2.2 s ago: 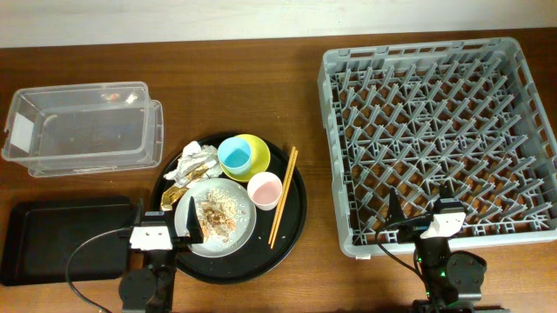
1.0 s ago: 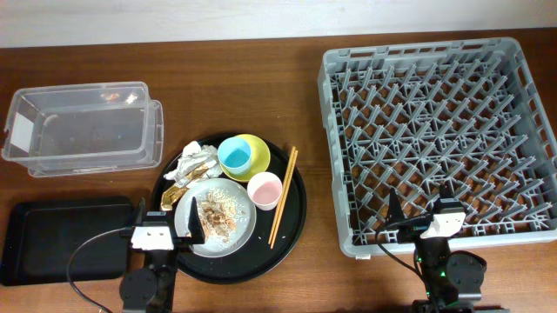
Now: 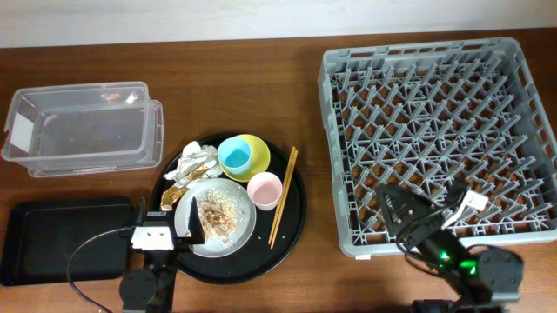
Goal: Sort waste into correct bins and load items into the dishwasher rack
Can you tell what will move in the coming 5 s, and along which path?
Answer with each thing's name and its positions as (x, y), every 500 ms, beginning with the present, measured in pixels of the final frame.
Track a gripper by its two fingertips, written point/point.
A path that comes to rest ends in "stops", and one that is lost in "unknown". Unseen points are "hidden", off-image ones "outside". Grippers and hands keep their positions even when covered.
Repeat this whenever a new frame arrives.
pink cup: (265, 190) (265, 190) (265, 190) hidden hidden hidden (408, 123) (410, 129) (426, 147) (430, 150) (431, 149)
wooden chopstick: (281, 196) (281, 196) (281, 196) (281, 196) (279, 197) (270, 198) (264, 199) stops
robot's right gripper: (379, 185)/(389, 185) (252, 163)/(296, 151) (233, 193)/(257, 184) (239, 202)/(251, 197) (255, 193)/(255, 192) (395, 100)/(396, 100) (418, 111)/(418, 112) (420, 125)/(420, 128) (460, 145)/(462, 149) (354, 124)/(367, 125) (283, 189)/(297, 188)

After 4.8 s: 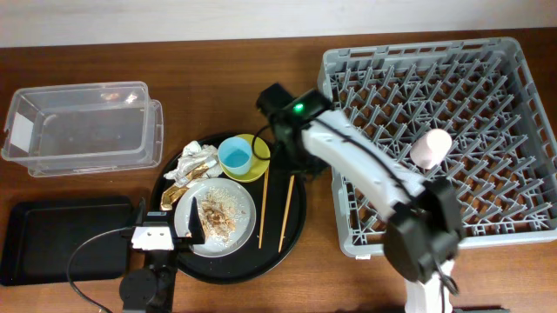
wooden chopstick: (288, 203) (288, 203) (288, 203) (288, 203) (288, 203) (330, 150) (349, 140) (369, 130) stops
robot's right gripper: (292, 173)/(306, 173) (290, 194)/(298, 194) (313, 151)/(340, 155) (283, 189)/(295, 191) (287, 197)/(294, 198) (333, 137)/(333, 137) (372, 102)/(376, 102) (321, 135)/(333, 136) (260, 190)/(275, 190) (263, 195)/(273, 195) (271, 197)/(272, 197)

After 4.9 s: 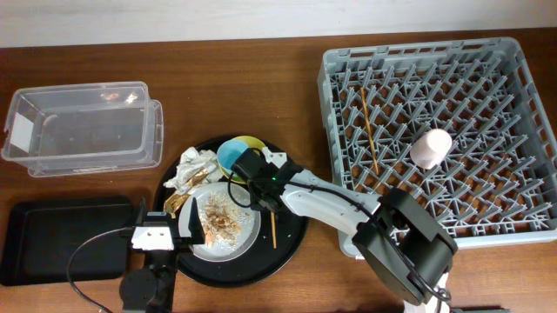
wooden chopstick: (272, 199) (274, 200) (277, 201) (277, 200) (285, 195) (291, 193) (289, 194) (286, 195) (284, 197) (295, 186) (388, 108)
blue cup: (234, 157) (235, 157) (236, 157) (235, 157) (241, 153) stops
yellow bowl: (245, 160) (246, 160) (246, 160) (245, 159) (251, 156) stops
grey plate with food scraps: (220, 222) (220, 221) (220, 221) (221, 221) (228, 216) (232, 213) stops
round black tray: (231, 211) (231, 211) (232, 211) (233, 211) (239, 206) (243, 203) stops
crumpled white napkin: (194, 169) (195, 168) (195, 168) (196, 168) (202, 163) stops
gold wrapper: (184, 193) (184, 192) (184, 191) (185, 192) (191, 187) stops
robot's right gripper: (270, 197)/(272, 197) (310, 145)/(310, 145) (263, 193)/(279, 188) (271, 196)/(274, 195) (310, 157)/(311, 157) (278, 181)/(290, 177) (280, 192)/(288, 189) (293, 182)/(304, 179) (277, 199)/(286, 196) (293, 185)/(294, 185) (386, 106)/(386, 106)

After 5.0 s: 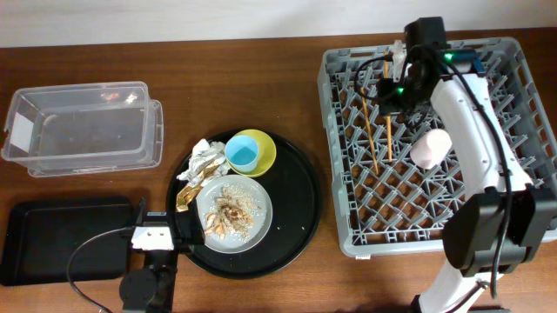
wooden chopstick: (388, 108) (372, 133) stops
blue cup: (242, 153) (242, 153) (242, 153) hidden hidden (404, 91) (393, 88) (403, 88) (420, 107) stops
robot's right gripper: (386, 106)/(386, 106) (371, 104)/(387, 103) (238, 144)/(263, 130) (218, 167)/(233, 156) (232, 146)/(232, 146) (423, 73)/(423, 73) (403, 75)/(403, 75) (423, 87)/(424, 89) (453, 95)/(456, 98) (308, 103)/(329, 100) (219, 166)/(232, 155)

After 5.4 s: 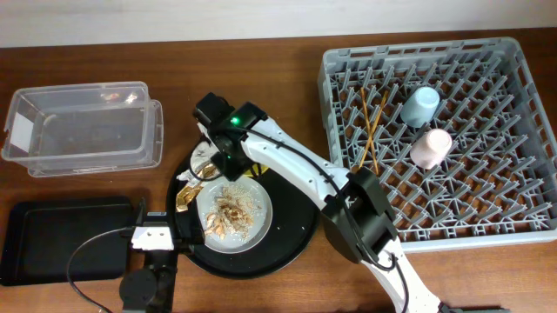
yellow bowl: (250, 152) (265, 143) (342, 103) (407, 121) (432, 171) (440, 183) (447, 195) (453, 204) stops
robot's right gripper: (231, 173)/(242, 164) (240, 169)/(240, 169) (332, 85)/(332, 85) (424, 131)/(424, 131) (435, 159)/(435, 159) (455, 163)/(455, 166) (512, 170)/(516, 178) (472, 198)/(472, 198) (473, 200)/(473, 200) (466, 191)/(467, 192) (411, 161)/(453, 180)

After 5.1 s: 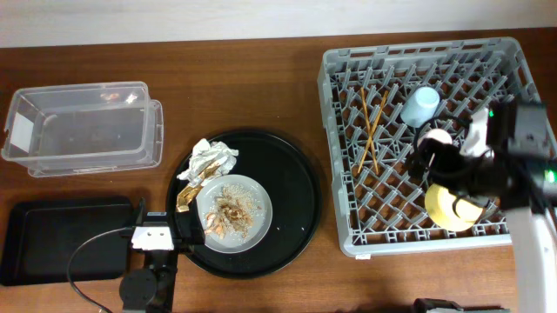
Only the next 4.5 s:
grey plate with food scraps: (233, 214) (233, 214) (233, 214) (233, 214) (233, 214) (233, 214) (229, 213) (224, 211) (192, 191) (134, 179)
robot's left gripper: (141, 198)/(189, 198) (146, 197)/(194, 198) (211, 202)/(247, 247) (219, 177)/(255, 202) (276, 202)/(292, 210) (262, 214)/(278, 216) (271, 216)/(277, 217) (263, 214)/(263, 214) (242, 194)/(242, 194) (168, 159)/(168, 159)
robot's right gripper: (407, 160)/(449, 180) (458, 124)/(503, 151) (464, 128)/(507, 155) stops

